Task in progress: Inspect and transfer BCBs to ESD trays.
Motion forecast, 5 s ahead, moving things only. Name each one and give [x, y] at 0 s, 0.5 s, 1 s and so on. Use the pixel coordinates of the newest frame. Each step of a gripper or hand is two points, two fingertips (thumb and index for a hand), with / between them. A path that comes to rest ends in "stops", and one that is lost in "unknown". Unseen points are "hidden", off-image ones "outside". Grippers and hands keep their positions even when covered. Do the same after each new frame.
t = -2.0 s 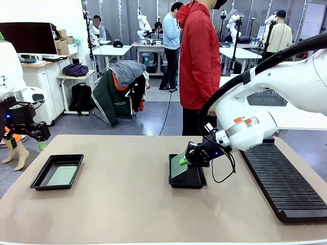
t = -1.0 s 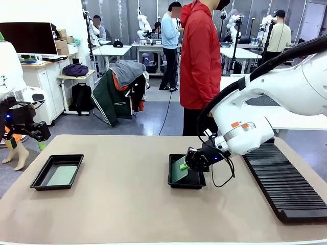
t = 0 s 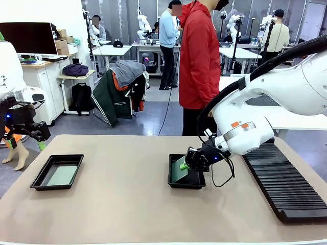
green circuit board: [180, 169] [183, 171] [185, 173] stops
human hand: [216, 114]/[214, 117] outside [215, 114]/[213, 117] [215, 115]/[213, 118] [215, 115]/[213, 118] [216, 115]/[214, 118] [216, 117]/[214, 120] [217, 120]/[215, 123] [218, 122]/[216, 125] stops
robot's left gripper: [41, 150]/[15, 148] [41, 150]/[15, 148] [41, 150]/[15, 148] [41, 150]/[15, 148] [41, 150]/[15, 148] [41, 150]/[15, 148] [41, 150]/[15, 148] [41, 150]/[15, 148] [46, 147]/[21, 145] [70, 139]/[45, 136] [101, 137]/[76, 134]
robot's right gripper: [182, 169]/[180, 167] [189, 172]/[180, 164] [205, 167]/[187, 157] [223, 156]/[201, 150] [224, 155]/[202, 148] [224, 155]/[202, 148] [224, 155]/[202, 148] [224, 155]/[202, 148] [225, 154]/[203, 147] [233, 156]/[212, 147] [243, 159]/[223, 149]

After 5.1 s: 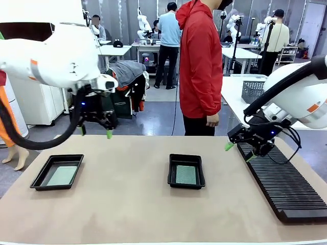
human hand: [218, 122]/[216, 126] [217, 123]/[215, 126] [216, 123]/[214, 126] [217, 123]/[214, 126] [217, 123]/[215, 126] [218, 122]/[215, 125] [218, 122]/[216, 125] [218, 121]/[216, 124] [218, 117]/[216, 120] [217, 115]/[215, 118] [218, 113]/[215, 116]
robot's left gripper: [107, 137]/[83, 134] [136, 141]/[113, 140] [160, 147]/[137, 148] [173, 153]/[151, 154] [176, 160]/[155, 159] [179, 165]/[158, 164] [178, 167]/[158, 166] [179, 167]/[158, 166] [178, 167]/[159, 166] [174, 169]/[164, 168] [170, 169]/[169, 169]
robot's right gripper: [244, 159]/[226, 149] [251, 160]/[233, 149] stops

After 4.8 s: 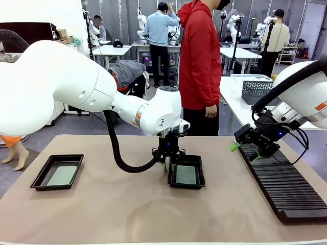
green circuit board: [186, 175] [184, 175] [184, 175] [184, 175] [184, 171] [179, 168] [159, 162] [138, 164] [119, 166] [108, 169] [105, 172]
black plastic tray: [186, 171] [184, 171] [185, 171] [185, 171] [183, 167] [177, 164] [157, 158] [136, 159] [117, 162] [106, 165] [103, 168]
robot's left gripper: [171, 169]/[167, 169] [170, 168]/[169, 168] [170, 169]/[170, 169] [171, 167]/[170, 167] [170, 163]/[169, 163] [166, 161]/[165, 161] [145, 155]/[144, 156] [117, 156]/[117, 156] [102, 159]/[101, 160] [94, 162]/[93, 162] [91, 166]/[90, 166]

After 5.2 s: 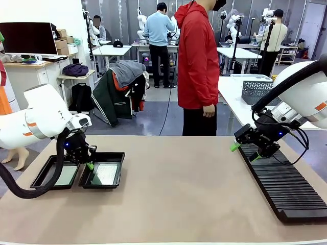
human hand: [215, 113]/[212, 116] [215, 113]/[212, 116] [215, 114]/[212, 117] [215, 114]/[213, 117] [215, 116]/[213, 119] [219, 119]/[217, 122] [221, 122]/[219, 124] [223, 122]/[221, 124] [221, 120]/[219, 123] [220, 118]/[217, 121] [219, 115]/[216, 118]
robot's left gripper: [91, 168]/[90, 168] [91, 171]/[91, 171] [92, 172]/[91, 172] [92, 172]/[91, 172] [95, 171]/[88, 172] [98, 164]/[81, 168] [98, 154]/[75, 156] [92, 154]/[67, 155] stops

